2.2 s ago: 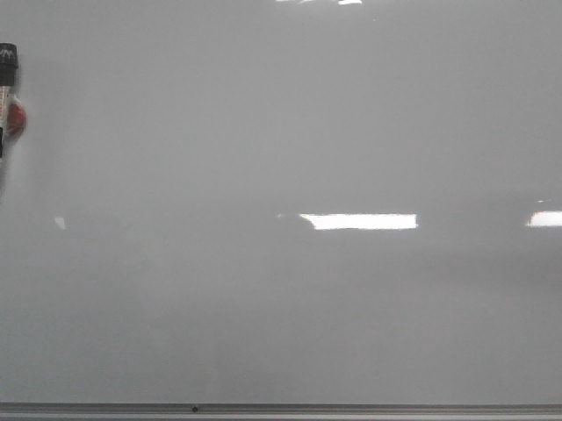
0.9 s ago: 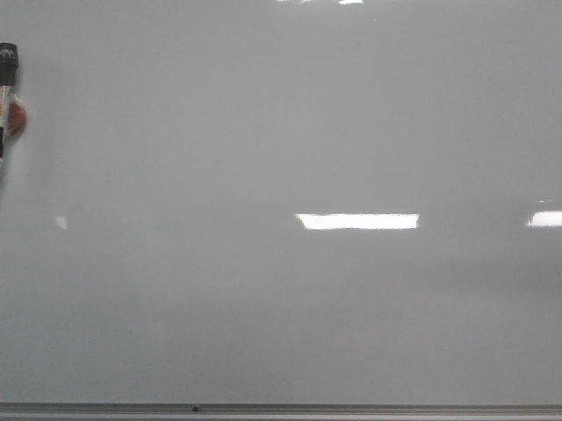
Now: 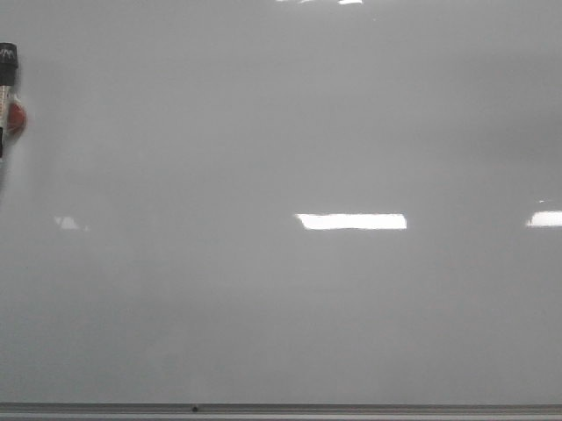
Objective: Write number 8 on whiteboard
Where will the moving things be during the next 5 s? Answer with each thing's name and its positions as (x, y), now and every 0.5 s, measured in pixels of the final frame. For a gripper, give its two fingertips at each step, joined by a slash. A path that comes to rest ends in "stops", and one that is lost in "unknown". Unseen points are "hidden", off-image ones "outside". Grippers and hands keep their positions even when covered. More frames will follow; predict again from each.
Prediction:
black marker with red magnet: (6, 107) (6, 107) (6, 107) (6, 107) (6, 107) (2, 105) (49, 61) (152, 61) (212, 95) (242, 123) (286, 122)
robot's left gripper: outside outside outside outside outside/(21, 147) outside outside (127, 109)/(128, 116) (214, 185)/(212, 197) (216, 186)/(214, 198) (205, 160)/(200, 193)
robot's right gripper: outside outside outside outside outside outside outside (547, 58)/outside (363, 133)/(364, 102) (314, 106)/(322, 97) (323, 107)/(328, 99)

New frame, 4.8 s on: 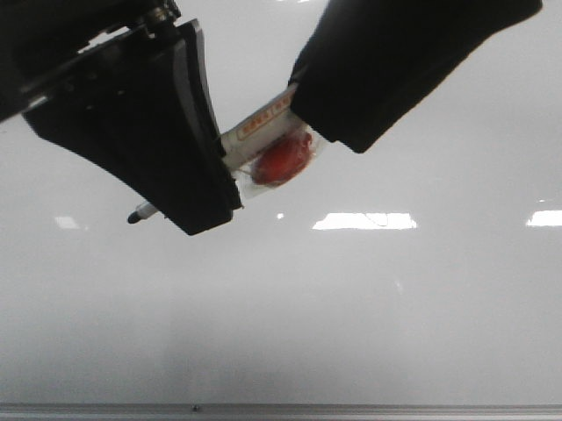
black marker with red magnet: (260, 139) (323, 99) (387, 59) (438, 28) (439, 39) (440, 49) (420, 42) (390, 38) (400, 87) (349, 92) (191, 57)
robot's left gripper: (216, 184)/(212, 201) outside/(60, 5) outside outside outside outside outside (56, 14)/(55, 30) (300, 90)/(312, 116) (348, 111)/(358, 138) (324, 133)/(327, 145)
robot's right gripper: (315, 105)/(321, 98) (471, 25)/(478, 22) (500, 6)/(519, 8) (447, 16)/(465, 17) (465, 94)/(483, 93) (423, 103)/(440, 102) (427, 36)/(445, 35) (458, 41)/(460, 36) (485, 77)/(479, 70) (496, 87)/(488, 79) (526, 89)/(505, 73)

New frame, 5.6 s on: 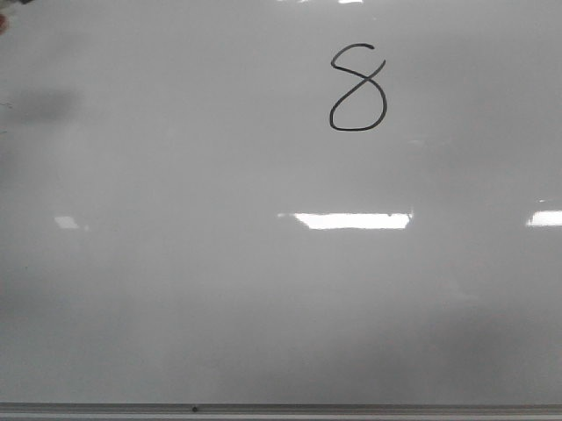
black marker with red magnet: (2, 14) (4, 52) (10, 100) stops
robot's left gripper: outside outside (4, 131)/(30, 133) outside outside outside stops

